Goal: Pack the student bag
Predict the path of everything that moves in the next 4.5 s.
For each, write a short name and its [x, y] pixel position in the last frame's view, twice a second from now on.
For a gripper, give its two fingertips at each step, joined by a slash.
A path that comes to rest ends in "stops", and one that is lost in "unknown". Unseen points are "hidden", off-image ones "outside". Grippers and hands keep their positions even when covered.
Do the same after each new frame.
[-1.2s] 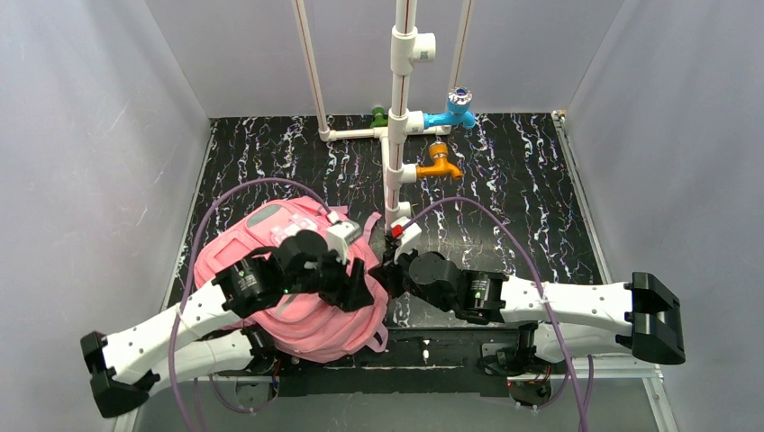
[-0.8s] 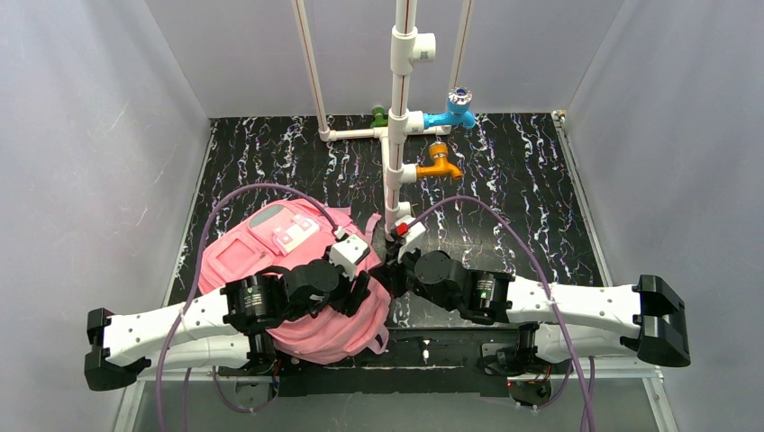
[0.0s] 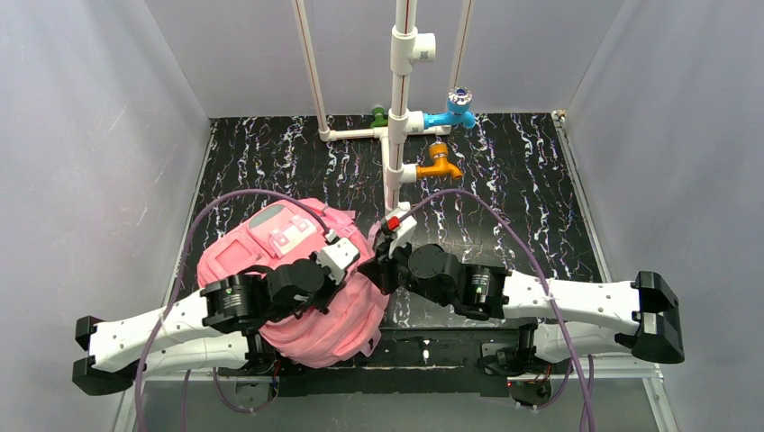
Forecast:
pink backpack: [295, 282] [298, 285] [297, 285] [297, 284] [291, 280] [277, 270] [267, 261] [271, 249] [284, 250] [284, 241]
robot's left gripper: [344, 281]/[346, 284] [320, 278]/[322, 280] [295, 275]/[297, 277] [295, 273]/[298, 275] [332, 281]/[335, 282] [336, 284]/[339, 284] [326, 253]/[329, 253] [329, 194]/[331, 194] [302, 188]/[336, 185] [230, 198]/[272, 201]
robot's right gripper: [360, 264]/[360, 264] [354, 252]/[354, 252] [339, 224]/[339, 224] [323, 211]/[323, 211] [347, 224]/[363, 209] [349, 251]/[368, 233] [364, 264]/[383, 247] [371, 268]/[392, 251] [394, 250]/[425, 230] [457, 209]/[497, 202]

